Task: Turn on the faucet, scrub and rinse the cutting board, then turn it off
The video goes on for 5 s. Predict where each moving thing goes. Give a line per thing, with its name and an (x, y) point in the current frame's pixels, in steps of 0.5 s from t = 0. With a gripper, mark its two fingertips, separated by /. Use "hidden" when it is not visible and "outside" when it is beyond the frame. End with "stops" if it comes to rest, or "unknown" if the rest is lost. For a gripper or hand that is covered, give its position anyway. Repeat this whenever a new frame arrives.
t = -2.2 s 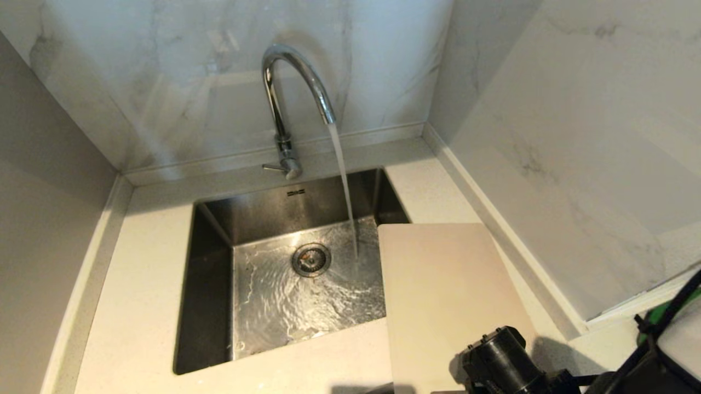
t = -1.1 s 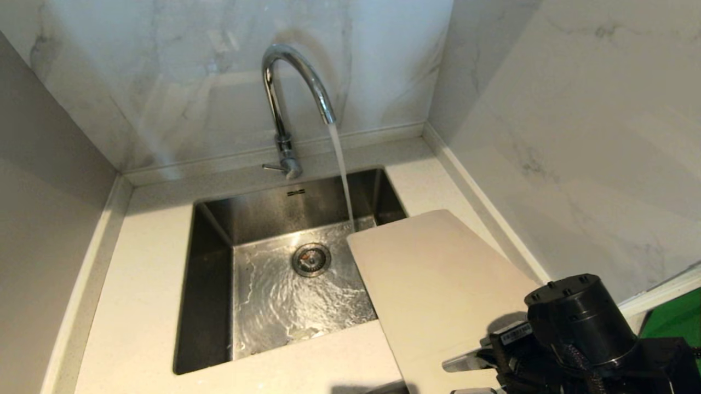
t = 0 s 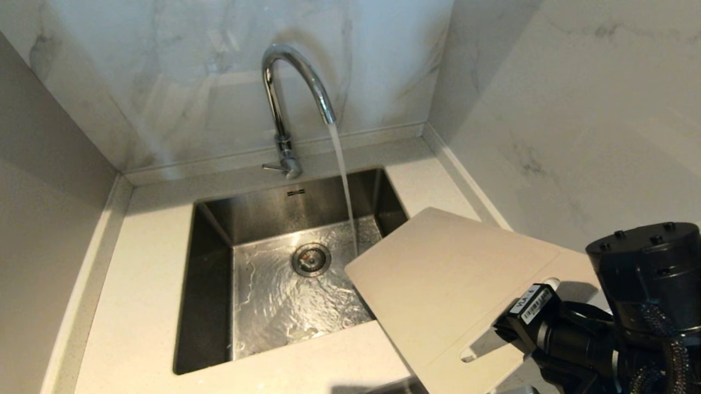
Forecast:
beige cutting board: (461, 302) (452, 271) (441, 292) (446, 296) (447, 289) (447, 284) (444, 285) (440, 274) (411, 259) (374, 253) (353, 247)
yellow and green sponge: hidden hidden hidden hidden hidden hidden hidden hidden (23, 217) (56, 152) (69, 155)
robot's left gripper: outside outside outside outside outside outside outside outside (8, 217)/(9, 217) (61, 171)/(61, 171) (71, 172)/(72, 172)
robot's right gripper: (501, 329)/(496, 322) (487, 296)/(483, 290) (488, 319)/(484, 313) (496, 305)/(491, 301) (504, 296)/(499, 293) (501, 287)/(496, 284) (500, 290)/(495, 287) (497, 281)/(492, 278) (462, 250)/(458, 248) (426, 246)/(421, 244) (402, 241)/(398, 239)

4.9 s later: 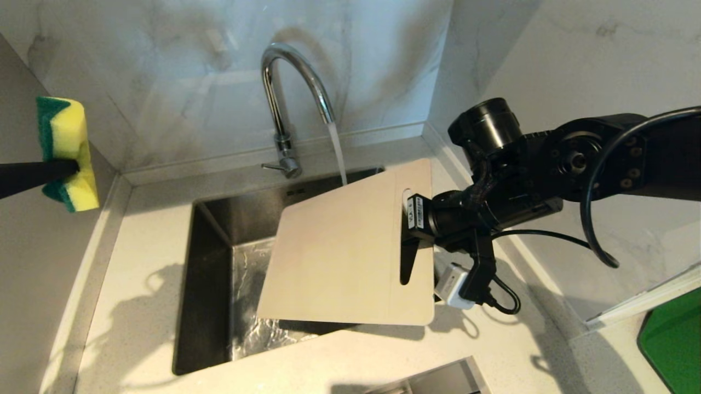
beige cutting board: (354, 250) (346, 231) (337, 235) (330, 238) (322, 241) (308, 247) (296, 247) (284, 247) (278, 247) stops
yellow and green sponge: (68, 154) (74, 156) (75, 156) (76, 156) (85, 163) (119, 177) (177, 189) (235, 201) (273, 214) (280, 209) (281, 196)
robot's left gripper: (71, 172)/(72, 172) (79, 175)/(79, 175) (80, 176)/(80, 176) (79, 175)/(80, 175) (82, 177)/(82, 177) (112, 194)/(112, 194) (168, 204)/(168, 204) (245, 212)/(246, 212) (272, 229)/(272, 230) (277, 225)/(277, 225) (276, 196)/(277, 195)
robot's right gripper: (405, 243)/(400, 241) (391, 225)/(387, 224) (381, 226)/(377, 225) (372, 229)/(368, 228) (368, 228)/(364, 227) (350, 229)/(345, 227) (340, 228)/(335, 226) (333, 228)/(328, 226) stops

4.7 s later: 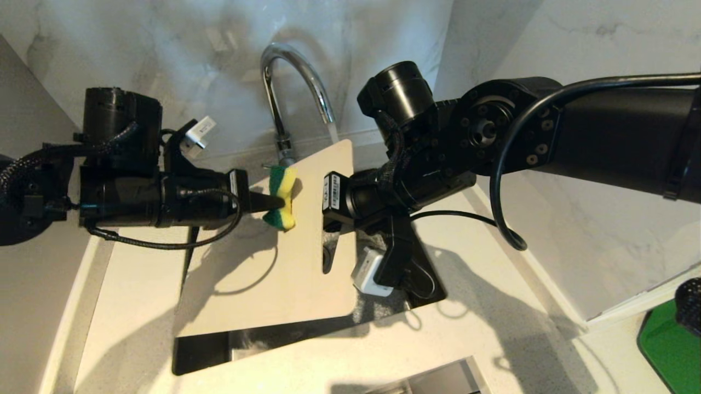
yellow and green sponge: (282, 197) (280, 195) (268, 209) (248, 216) (222, 217) (197, 218) (218, 199) (262, 211) (273, 247) (238, 266) (193, 288)
robot's left gripper: (277, 207)/(278, 206) (277, 202)/(277, 202) (269, 218)/(269, 218) (241, 239)/(241, 238) (210, 251)/(211, 251) (190, 244)/(191, 244) (203, 200)/(203, 200) (262, 224)/(263, 223) (268, 257)/(268, 257) (235, 276)/(236, 276) (186, 297)/(187, 296)

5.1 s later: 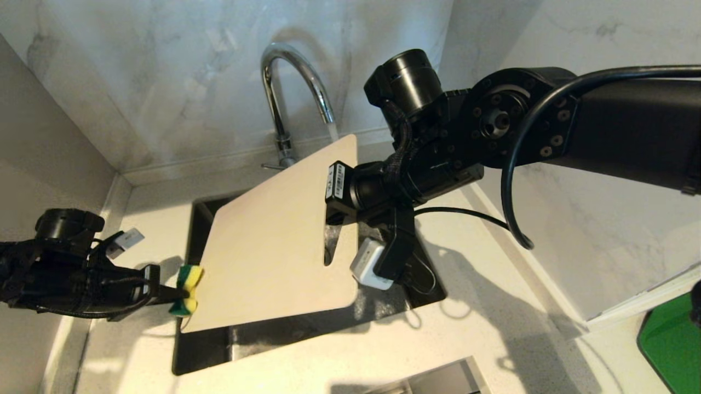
beige cutting board: (282, 241) (280, 242) (280, 240) (286, 236) (299, 225) (304, 219) (302, 219) (300, 217) (310, 217) (324, 211) (324, 213)
yellow and green sponge: (187, 291) (169, 267) (171, 209) (247, 244) (264, 273) (265, 291) (225, 288) (192, 294) (168, 280) (161, 220) (182, 195)
robot's left gripper: (182, 299)/(183, 299) (166, 284)/(167, 284) (170, 213)/(170, 213) (246, 254)/(247, 253) (266, 285)/(267, 285) (268, 302)/(268, 302) (229, 302)/(230, 302) (183, 300)/(184, 300) (163, 300)/(164, 299) (157, 227)/(158, 227) (182, 207)/(182, 206)
robot's right gripper: (330, 221)/(326, 219) (332, 221)/(327, 219) (333, 220)/(328, 217) (341, 216)/(337, 214) (351, 210)/(346, 208) (352, 205)/(347, 202) (352, 203)/(347, 200) (352, 202)/(348, 200) (357, 201)/(352, 199) (374, 201)/(370, 199) (368, 203)/(364, 201)

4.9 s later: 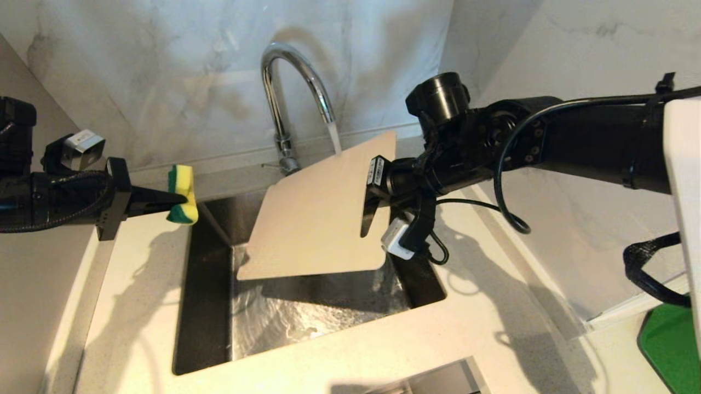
beige cutting board: (324, 212) (325, 216) (324, 217) (322, 228) (313, 249) (292, 244) (285, 241) (291, 240) (296, 239) (292, 240) (290, 241)
yellow and green sponge: (182, 195) (184, 196) (189, 198) (201, 206) (229, 209) (267, 179) (292, 205) (255, 234) (218, 264) (204, 221) (225, 185)
robot's left gripper: (181, 206)/(181, 205) (183, 207)/(183, 206) (184, 208)/(184, 207) (204, 221)/(204, 220) (227, 224)/(227, 223) (267, 186)/(267, 185) (295, 217)/(295, 216) (267, 247)/(268, 247) (220, 277)/(220, 277) (182, 253)/(182, 253) (240, 176)/(240, 175)
robot's right gripper: (368, 203)/(365, 201) (368, 203)/(365, 201) (368, 203)/(364, 201) (362, 207)/(359, 205) (364, 226)/(360, 224) (341, 223)/(337, 221) (339, 219)/(334, 216) stops

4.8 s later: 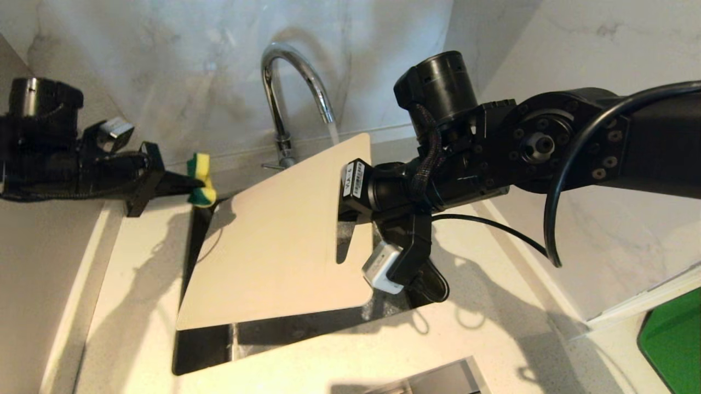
beige cutting board: (287, 241) (295, 242) (299, 243) (298, 241) (297, 240) (294, 237) (292, 235) (297, 233) (304, 230) (305, 230) (299, 231)
yellow and green sponge: (200, 181) (263, 192) (283, 206) (241, 225) (229, 231) (243, 224) (257, 218) (266, 244) (252, 281) (212, 299) (184, 294)
robot's left gripper: (200, 192)/(200, 192) (295, 189)/(296, 188) (286, 219)/(286, 218) (242, 237)/(242, 237) (200, 239)/(200, 239) (179, 180)/(179, 179) (246, 192)/(246, 191) (273, 263)/(274, 262) (254, 291)/(254, 291) (206, 309)/(207, 308) (180, 314)/(181, 314)
robot's right gripper: (342, 216)/(338, 214) (340, 214)/(336, 212) (342, 212)/(338, 210) (343, 212)/(339, 210) (345, 212)/(340, 209) (347, 214)/(342, 211) (347, 212)/(342, 209) (354, 211)/(349, 208) stops

